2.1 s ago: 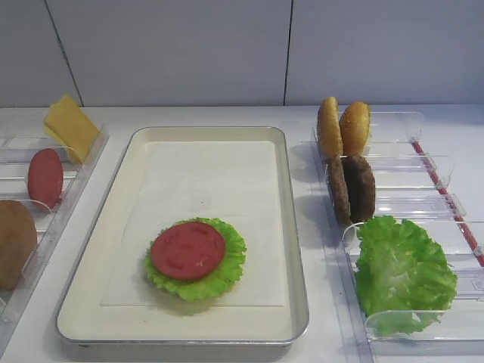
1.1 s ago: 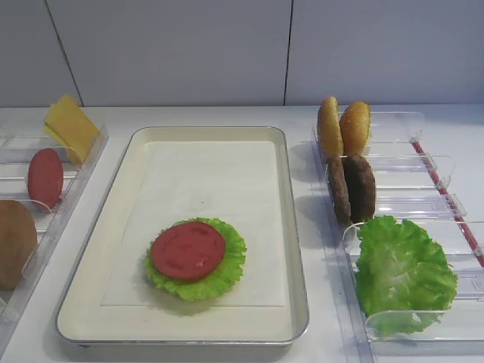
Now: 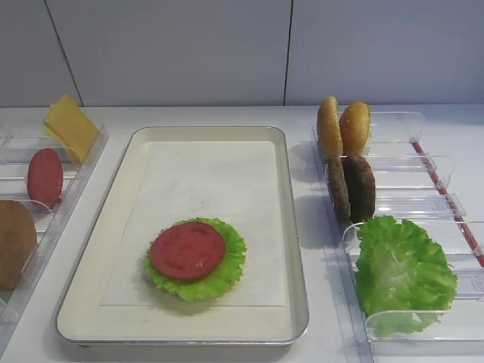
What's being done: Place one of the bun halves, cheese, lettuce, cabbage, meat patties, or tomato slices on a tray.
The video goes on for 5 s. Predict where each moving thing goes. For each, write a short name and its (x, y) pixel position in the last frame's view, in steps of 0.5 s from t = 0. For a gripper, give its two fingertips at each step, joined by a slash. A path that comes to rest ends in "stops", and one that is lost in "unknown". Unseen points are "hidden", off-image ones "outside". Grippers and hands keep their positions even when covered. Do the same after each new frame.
brown meat patty: (339, 192) (339, 192) (339, 192) (339, 192) (339, 192) (339, 192) (339, 192) (340, 192) (343, 192) (335, 187) (309, 174)
robot's right gripper: outside (445, 126)/(474, 121) (346, 135)/(377, 125) (325, 153)/(358, 148) (320, 155)/(350, 150) (314, 167)/(344, 161) (320, 174)/(348, 168) (324, 178)/(343, 174) (328, 178)/(341, 175) (331, 173)/(344, 170) (327, 128)/(339, 126)

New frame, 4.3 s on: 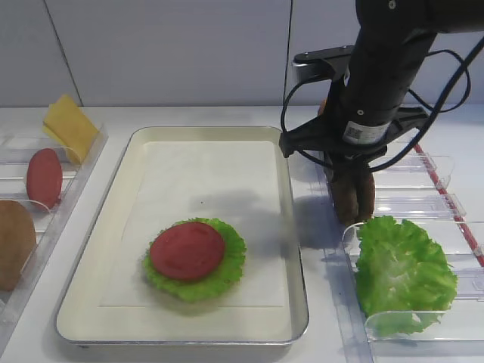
brown meat patty: (344, 191) (318, 179) (293, 166) (262, 157) (213, 160) (163, 162) (137, 195) (154, 207) (174, 214) (180, 225) (185, 235)
robot's right gripper: (329, 177)/(342, 174) (327, 140)/(338, 138) (323, 125)/(335, 124) (249, 132)/(261, 133) (201, 135)/(212, 139) (155, 134)/(165, 138) (134, 176)/(143, 183) (180, 178)/(187, 186) (185, 188)/(192, 194) (186, 199)/(193, 206) (194, 212)/(201, 217)

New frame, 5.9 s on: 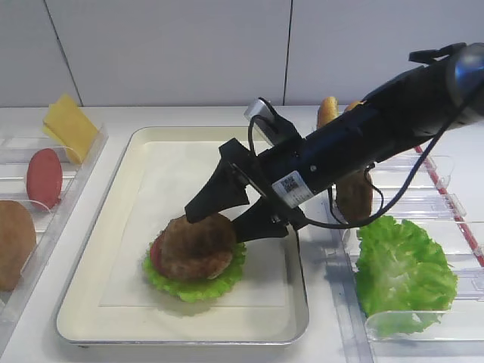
robot's right gripper: (192, 218)/(218, 236) (198, 219)/(229, 235) (201, 184)/(235, 197) (225, 133)/(259, 138) (282, 119)/(314, 114) (315, 83)/(343, 77) (371, 68)/(402, 57) (471, 141)/outside outside outside outside

